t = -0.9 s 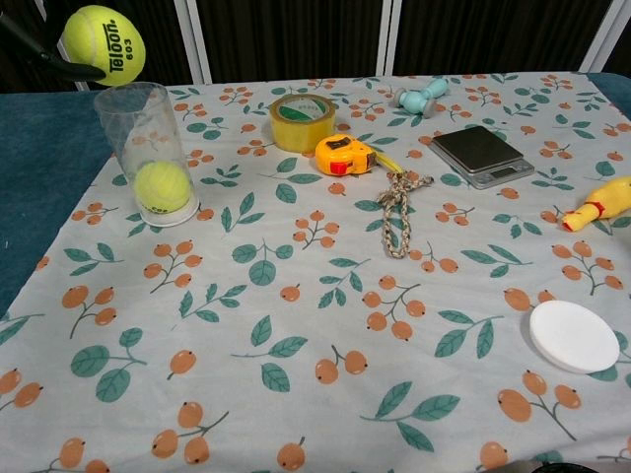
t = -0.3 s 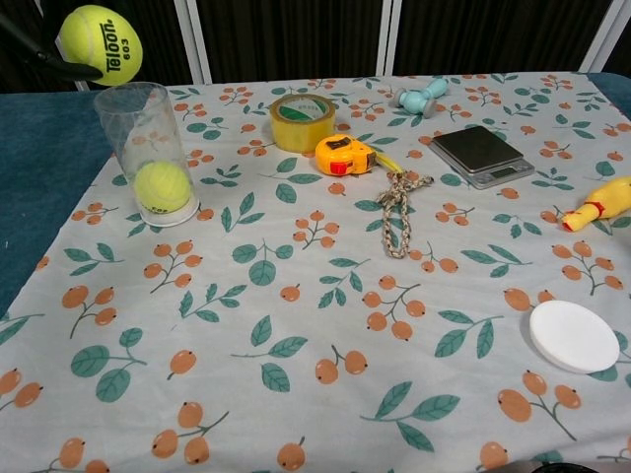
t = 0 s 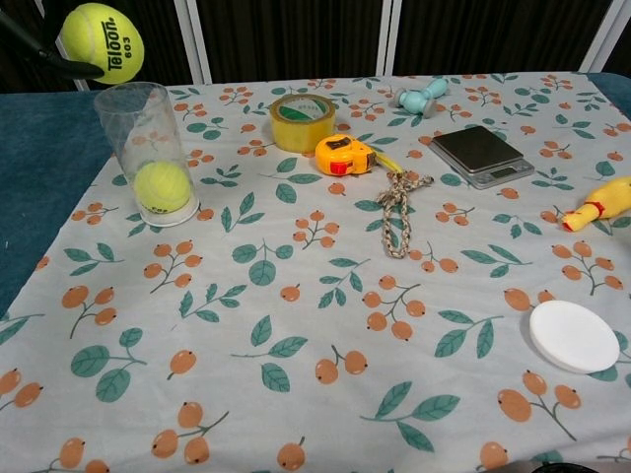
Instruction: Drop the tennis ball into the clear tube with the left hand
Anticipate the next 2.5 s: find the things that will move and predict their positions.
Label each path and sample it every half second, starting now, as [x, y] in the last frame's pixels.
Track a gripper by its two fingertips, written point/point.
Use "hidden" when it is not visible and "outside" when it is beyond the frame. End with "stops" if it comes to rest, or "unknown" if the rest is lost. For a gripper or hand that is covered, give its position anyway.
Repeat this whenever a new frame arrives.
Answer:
yellow tennis ball: [103, 43] [107, 51] [150, 142] stops
left black gripper: [103, 73]/[127, 23] [106, 80]/[130, 30] [94, 108]/[144, 17] outside outside outside

